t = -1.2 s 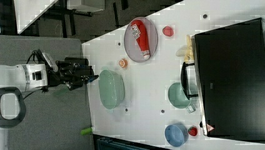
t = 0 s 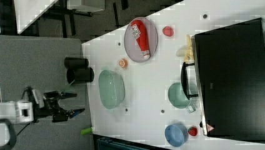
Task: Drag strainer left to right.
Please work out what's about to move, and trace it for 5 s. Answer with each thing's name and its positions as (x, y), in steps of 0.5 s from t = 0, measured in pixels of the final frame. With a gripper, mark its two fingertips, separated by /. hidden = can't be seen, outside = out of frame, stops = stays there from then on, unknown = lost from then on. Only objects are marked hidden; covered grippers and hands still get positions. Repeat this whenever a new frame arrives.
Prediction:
green oval strainer: (111, 89) (111, 89) (111, 89) (112, 89) (113, 90) (115, 90) (122, 89) (132, 88) (145, 86) (149, 85) (152, 85)
black robot gripper: (77, 95)/(85, 109) (91, 94)/(96, 108) (105, 94)/(108, 107) (112, 91)/(114, 105) (114, 86)/(118, 101) (117, 82)/(121, 98) (126, 81)/(130, 99) (137, 80)/(141, 99) (152, 78)/(155, 99) (154, 78)/(158, 97) (152, 77)/(159, 94)

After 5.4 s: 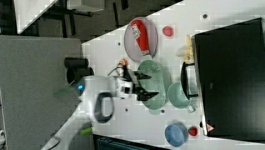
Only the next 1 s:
black robot gripper: (151, 77)/(159, 93) (115, 86)/(124, 103) (82, 94)/(92, 112)

